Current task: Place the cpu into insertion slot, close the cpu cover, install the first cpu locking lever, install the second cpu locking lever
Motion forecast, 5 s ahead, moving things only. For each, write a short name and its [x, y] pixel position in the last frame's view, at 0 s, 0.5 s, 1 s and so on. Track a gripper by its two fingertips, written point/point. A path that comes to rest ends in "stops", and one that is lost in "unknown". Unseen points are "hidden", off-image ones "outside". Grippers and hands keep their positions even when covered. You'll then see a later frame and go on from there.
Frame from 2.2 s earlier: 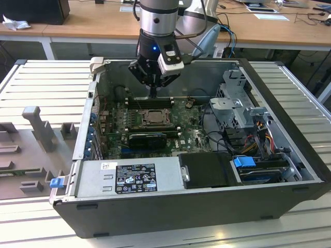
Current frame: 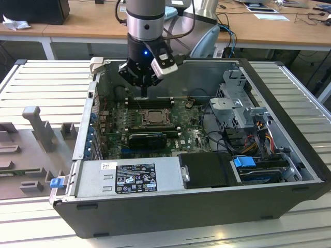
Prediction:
first metal CPU locking lever: [139, 104] [139, 104] [139, 104] [139, 104] [140, 103] [141, 103] [142, 103] [144, 102] [150, 104] [153, 105] [153, 105]
gripper: [145, 96]/[145, 96] [137, 100]/[137, 100] [131, 101]/[131, 101] [129, 100]/[129, 100] [134, 98]/[134, 98] [137, 98]/[137, 98] [139, 98]/[139, 98] [140, 98]/[140, 98] [142, 98]/[142, 98] [143, 98]/[143, 98] [145, 98]/[145, 98]

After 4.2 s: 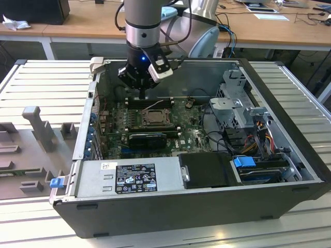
gripper: [142, 98]/[142, 98] [144, 98]/[144, 98] [146, 98]/[146, 98] [147, 98]/[147, 98] [148, 98]/[148, 98] [149, 98]/[149, 98] [150, 98]/[150, 98] [151, 98]/[150, 98] [151, 98]/[151, 98] stops

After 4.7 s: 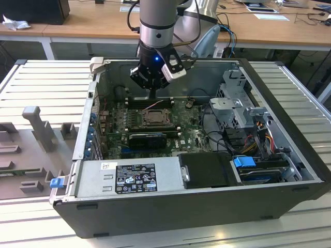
gripper: [153, 98]/[152, 98] [154, 98]/[153, 98] [155, 99]/[155, 99] [155, 102]/[155, 102] [157, 103]/[157, 103] [159, 105]/[159, 105] [160, 106]/[159, 106] [160, 107]/[159, 107] stops

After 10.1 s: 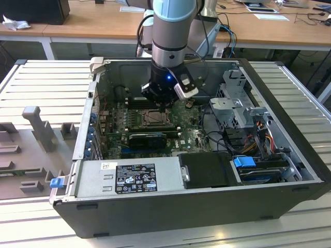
gripper: [162, 111]/[162, 111] [162, 110]/[162, 110] [163, 111]/[162, 111] [163, 114]/[163, 114] [164, 114]/[163, 114] [164, 118]/[164, 118] [165, 123]/[164, 123] [164, 123]/[164, 123] [160, 122]/[160, 122] [157, 120]/[157, 120] [152, 121]/[152, 121]

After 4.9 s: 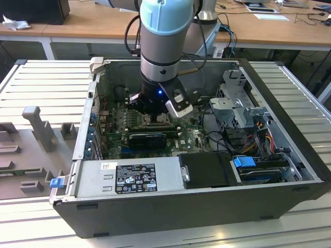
gripper: [153, 121]/[152, 121] [151, 124]/[151, 124] [146, 126]/[146, 126] [144, 126]/[144, 126] [141, 125]/[141, 125] [141, 125]/[141, 125] [141, 124]/[141, 124] [141, 118]/[140, 118] [142, 112]/[141, 112] [151, 112]/[151, 112] [154, 117]/[153, 117]

